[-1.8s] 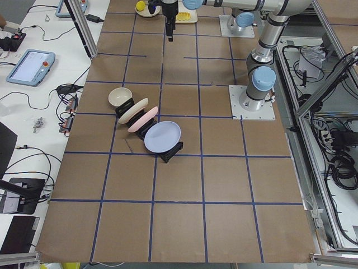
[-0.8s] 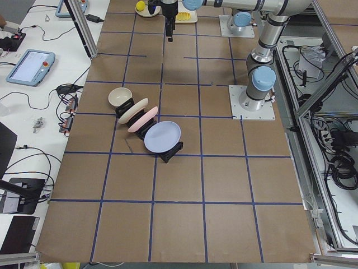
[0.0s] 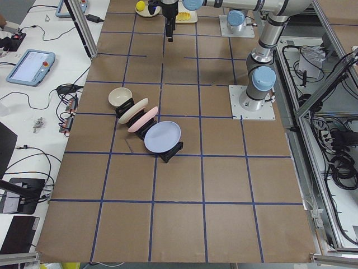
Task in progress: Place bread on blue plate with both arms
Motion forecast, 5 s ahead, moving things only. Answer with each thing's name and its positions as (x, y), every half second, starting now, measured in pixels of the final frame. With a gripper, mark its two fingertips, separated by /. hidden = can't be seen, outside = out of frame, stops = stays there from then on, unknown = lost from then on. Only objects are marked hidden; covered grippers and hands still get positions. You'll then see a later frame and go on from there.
blue plate: (162, 137) (162, 137) (162, 137) (162, 137) (162, 137) (162, 137) (162, 136) (163, 135) (163, 133) (167, 115) (172, 87)
yellow bread: (181, 16) (181, 16) (181, 16) (181, 16) (181, 16) (181, 16) (180, 13) (178, 8) (176, 4) hidden hidden
robot's left gripper: (171, 42)/(173, 32) (168, 50)/(171, 38) (161, 78)/(166, 64) (161, 119)/(166, 102) (156, 150)/(162, 132) (152, 158)/(158, 142) (154, 156)/(158, 144) (157, 150)/(157, 149) (158, 145)/(159, 144) (164, 130)/(164, 129) (168, 97)/(168, 96)
robot's right gripper: (177, 10)/(178, 4) (179, 17)/(181, 11) (180, 19)/(181, 14) (181, 19)/(180, 14) (182, 18)/(180, 13) (182, 19)/(181, 14) (184, 21)/(183, 16) (183, 19)/(183, 18) (180, 12)/(180, 11) outside outside

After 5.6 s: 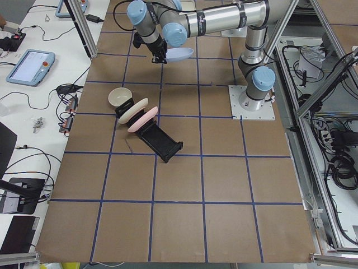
blue plate: (178, 54) (172, 53) (167, 51) (162, 50) (161, 51) stops
yellow bread: hidden hidden hidden hidden hidden hidden (157, 24) (154, 37) (156, 41) (159, 46) (160, 50)
robot's left gripper: (166, 62)/(166, 61) (163, 55)/(163, 54) (157, 55)/(158, 54) (154, 58)/(154, 57) (149, 57)/(152, 50) (146, 49)/(153, 39) (154, 47)/(160, 37) (162, 49)/(167, 38) (166, 48)/(169, 38) (167, 46)/(170, 34) (164, 46)/(167, 34)
robot's right gripper: outside outside outside outside outside (165, 12)/(165, 11) (158, 29)/(158, 28) (158, 47)/(158, 45) (160, 51)/(160, 49) (163, 52)/(163, 51) (163, 54)/(164, 49)

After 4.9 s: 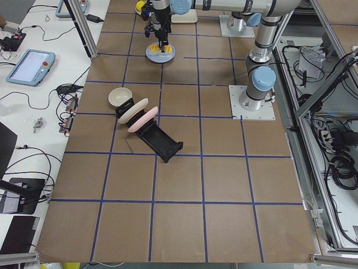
robot's right gripper: (163, 53)/(164, 51) (162, 54)/(164, 46) (159, 50)/(161, 42) (151, 33)/(153, 26) (144, 13)/(147, 5) outside outside outside stops

